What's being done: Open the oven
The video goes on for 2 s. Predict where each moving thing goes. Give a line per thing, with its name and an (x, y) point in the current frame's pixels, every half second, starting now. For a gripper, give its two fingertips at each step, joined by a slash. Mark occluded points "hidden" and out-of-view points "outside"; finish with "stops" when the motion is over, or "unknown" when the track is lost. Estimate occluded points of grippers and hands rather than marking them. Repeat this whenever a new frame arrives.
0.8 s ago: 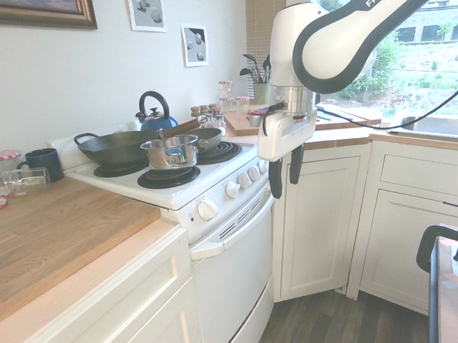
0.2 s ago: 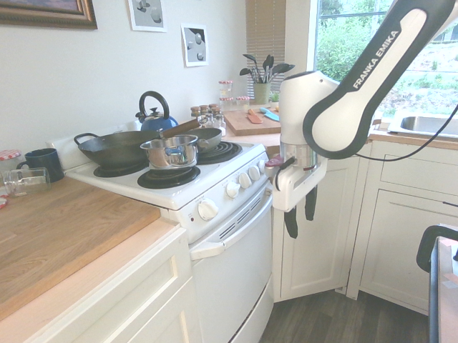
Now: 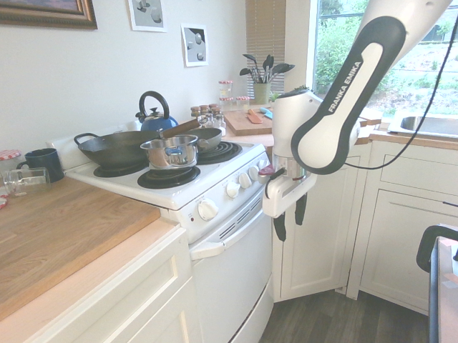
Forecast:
white oven door: (237, 265) (237, 265) (237, 265) (250, 272) (264, 277)
robot gripper: (283, 241)/(299, 225) (237, 232)/(255, 219) (233, 233)/(249, 219) (279, 242)/(291, 228) (316, 240)/(328, 227)

